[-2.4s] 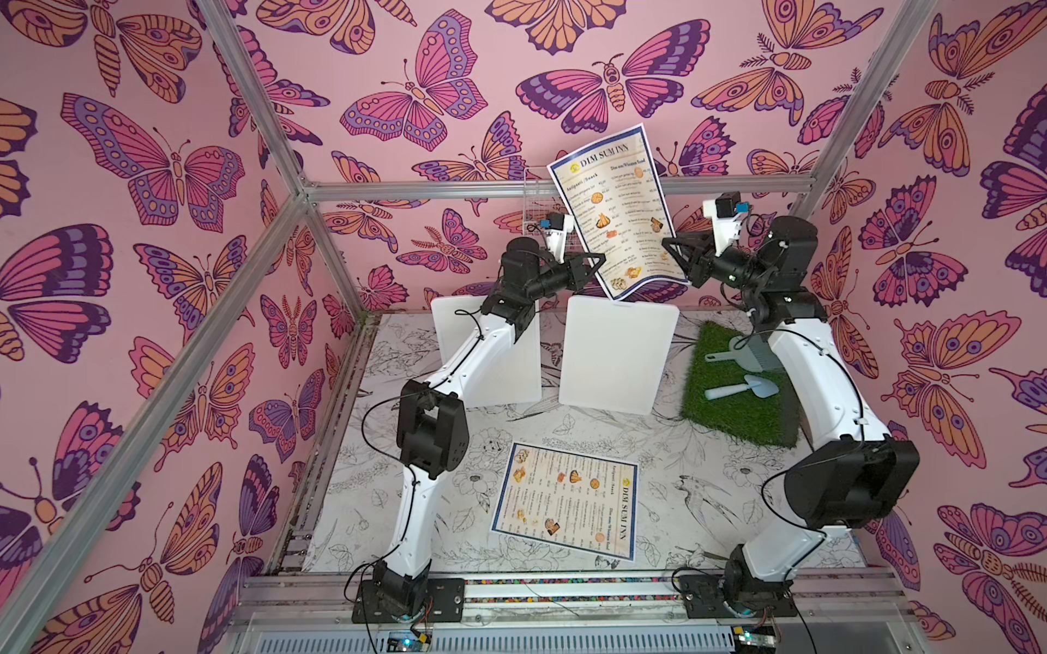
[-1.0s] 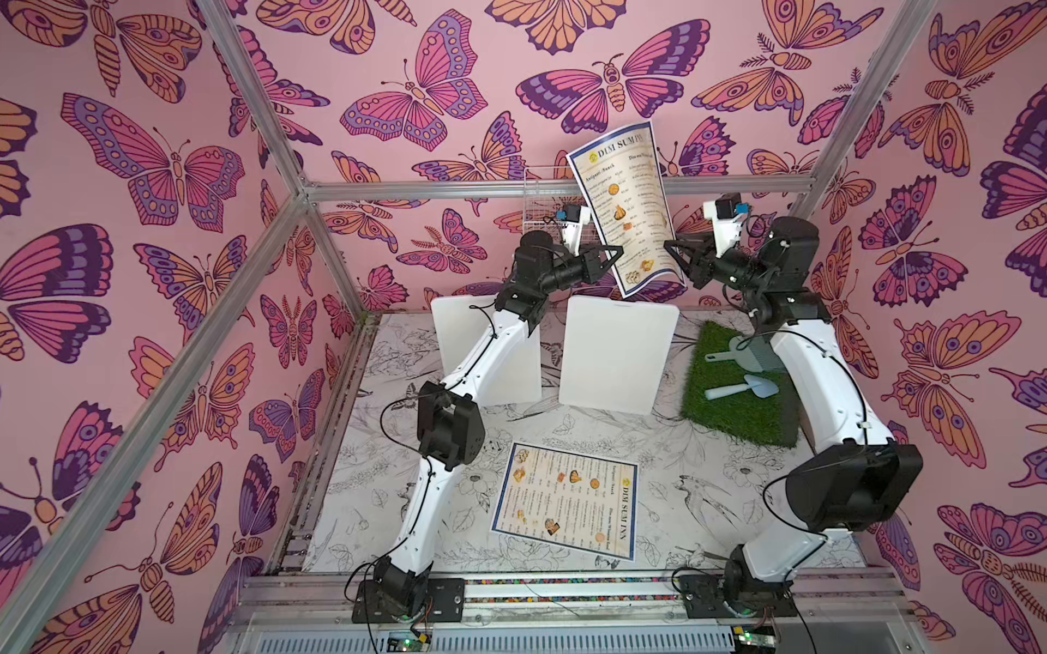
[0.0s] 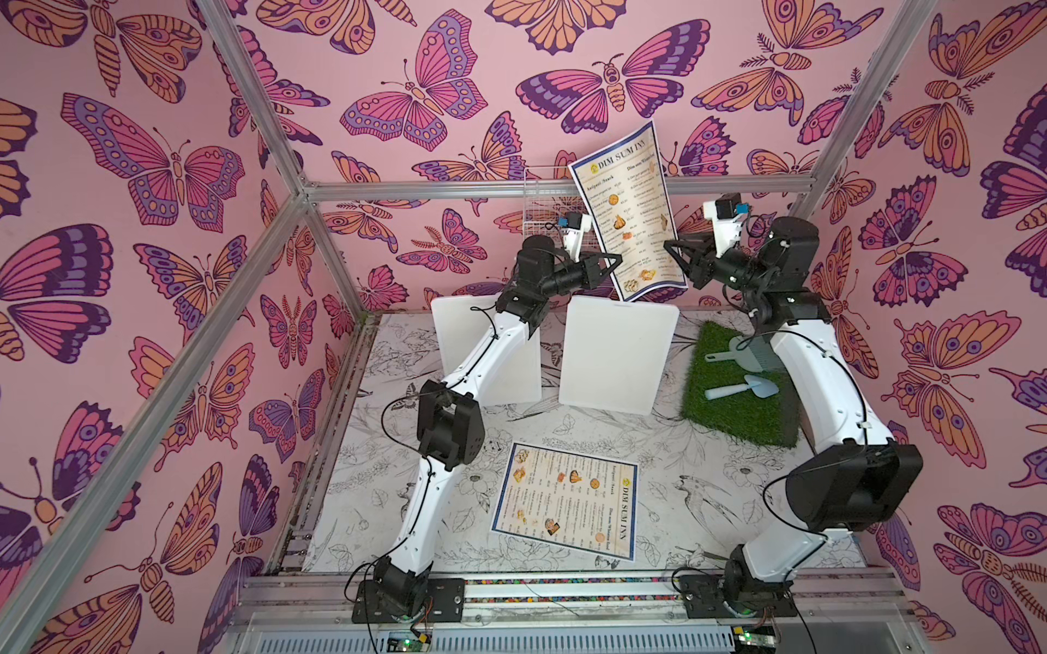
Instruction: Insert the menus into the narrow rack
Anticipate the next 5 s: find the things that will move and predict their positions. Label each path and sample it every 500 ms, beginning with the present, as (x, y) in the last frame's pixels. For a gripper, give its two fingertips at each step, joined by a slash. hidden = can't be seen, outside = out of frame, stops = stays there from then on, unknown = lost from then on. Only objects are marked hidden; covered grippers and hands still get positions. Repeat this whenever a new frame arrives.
Dim Sum Inn menu: (630, 213) (628, 222) (631, 212) (586, 169) (536, 199) (511, 227) (504, 244) (502, 257) (517, 259) (532, 262) (550, 309)
white upright rack: (617, 353) (617, 353) (617, 353) (617, 353) (617, 353) (613, 361) (606, 374) (600, 385) (600, 391) stops
robot's left gripper: (623, 258)/(623, 258) (621, 265)/(622, 265) (617, 259)/(618, 259) (586, 207)/(587, 208) (530, 242)/(531, 243) (516, 258)/(517, 258) (513, 262)/(515, 263) (513, 262)/(514, 263) (513, 262)/(515, 263) (539, 261)/(540, 262) (569, 364)/(570, 364)
robot's right gripper: (665, 243)/(672, 237) (665, 243)/(672, 237) (666, 247)/(682, 238) (691, 300)/(723, 292) (668, 333)/(683, 324) (657, 328)/(661, 321) (654, 333)/(654, 330) (638, 347)/(638, 343) (631, 360)/(632, 335) (657, 292)/(684, 268) (692, 290)/(730, 286)

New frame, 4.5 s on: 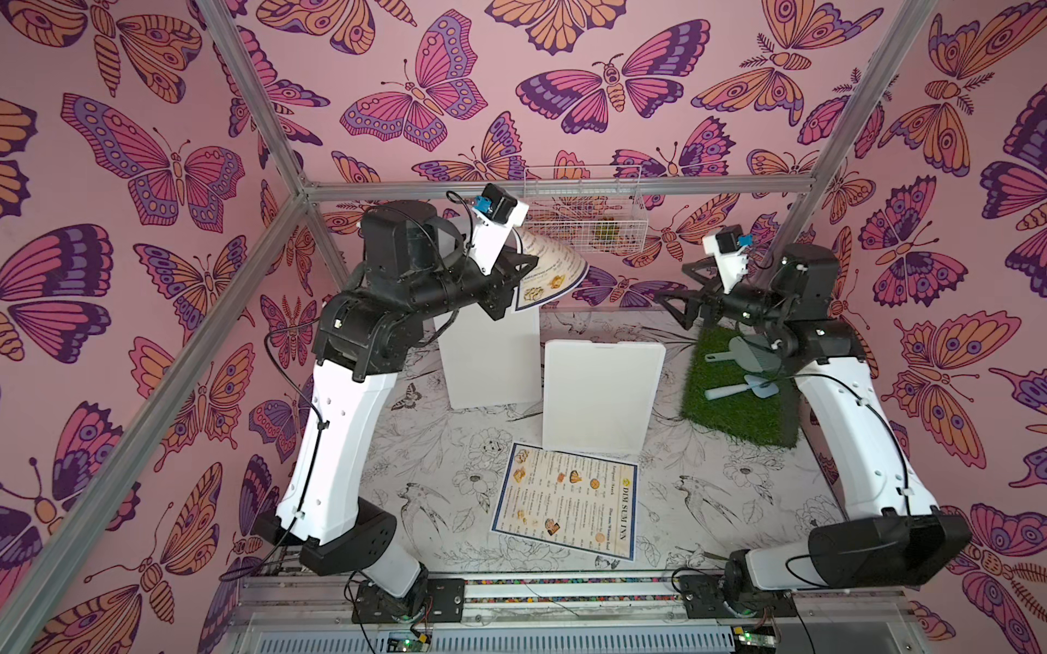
Dim Sum Inn menu: (532, 262) (550, 309) (568, 356) (578, 385) (574, 387) (571, 387) stops
robot's left gripper: (539, 261)/(540, 262) (569, 364)/(570, 364) (549, 392)/(549, 392) (545, 421)/(545, 421) (541, 422)/(542, 422) (537, 421)/(538, 421) (532, 418)/(533, 418) stops
robot's right gripper: (657, 292)/(684, 268) (692, 290)/(730, 286) (644, 376)/(669, 377) (629, 395)/(646, 390) (611, 394)/(625, 386) (607, 396)/(614, 387) (608, 399)/(614, 389) (604, 391)/(611, 381) (604, 395)/(609, 384) (603, 403)/(605, 393) (601, 402)/(602, 396)

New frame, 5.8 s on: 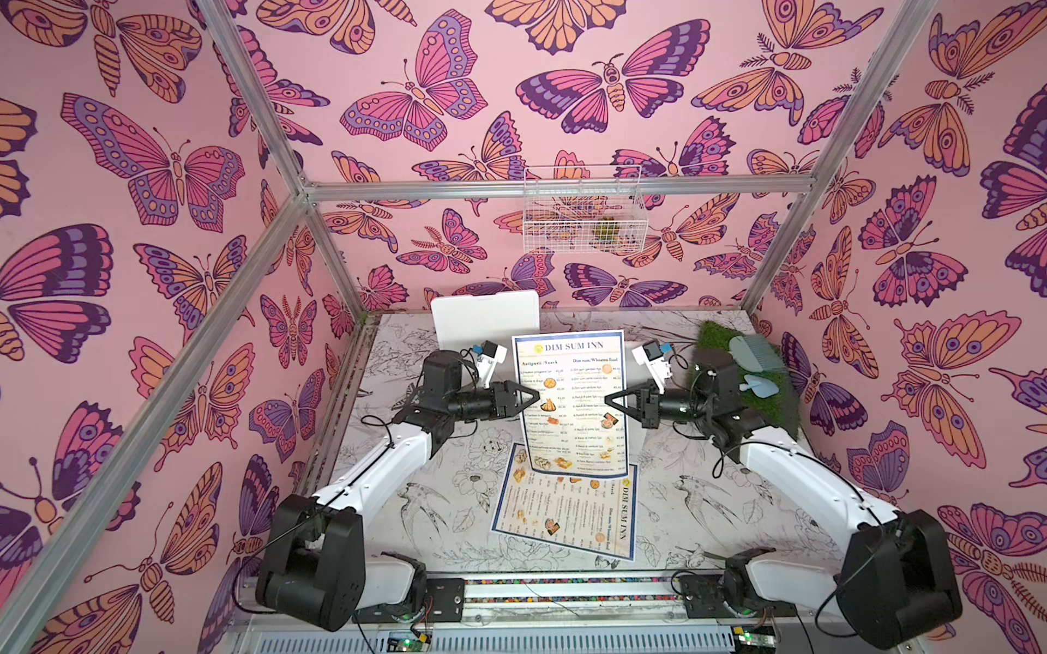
Dim Sum Inn menu: (573, 404) (584, 384) (589, 378) (594, 371) (594, 366) (591, 365) (595, 365) (597, 364) (595, 350) (588, 314) (589, 279)
robot's left gripper: (530, 398)/(539, 395) (535, 387)/(544, 387) (541, 361)/(547, 363) (547, 354)/(553, 357) (551, 354)/(554, 357) (550, 354)/(552, 358) (549, 354)/(551, 358) (549, 356)/(551, 359) (550, 345)/(550, 346) (542, 318)/(542, 318) (547, 282)/(547, 282)
robot's right gripper: (606, 399)/(606, 399) (613, 381)/(614, 381) (624, 373)/(624, 372) (628, 367)/(629, 366) (625, 368)/(626, 367) (631, 365)/(631, 364) (634, 368)/(635, 367) (638, 364)/(638, 364) (635, 363)/(644, 350) (646, 350)/(651, 341) (648, 324)/(653, 319)

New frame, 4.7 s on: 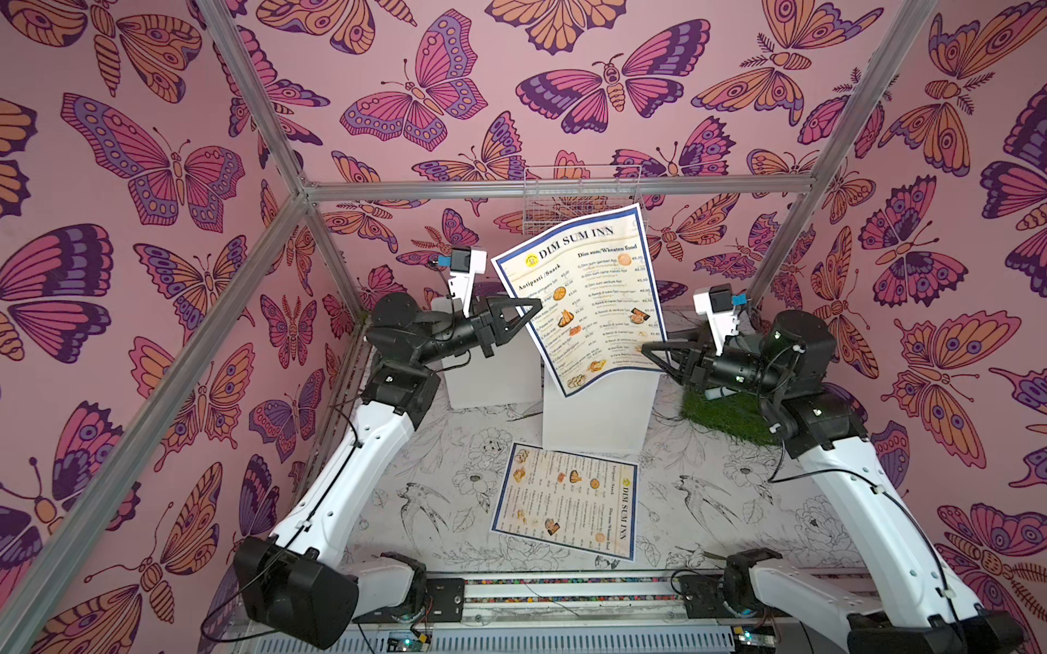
Dim Sum Inn menu: (586, 298) (591, 270) (594, 247) (595, 246) (598, 242) (605, 240) stops
robot's left gripper: (541, 302)/(541, 302) (548, 275)/(548, 275) (553, 260)/(556, 262) (554, 258)/(559, 262) (557, 254)/(561, 258) (567, 251)/(571, 254) (574, 250)/(578, 253) (576, 252)/(580, 255) (580, 254)/(584, 257) stops
robot's right gripper: (644, 347)/(649, 338) (649, 315)/(654, 311) (655, 291)/(656, 290) (658, 285)/(659, 284) (662, 282)/(663, 282) (667, 274)/(667, 274) (672, 268)/(673, 268) stops

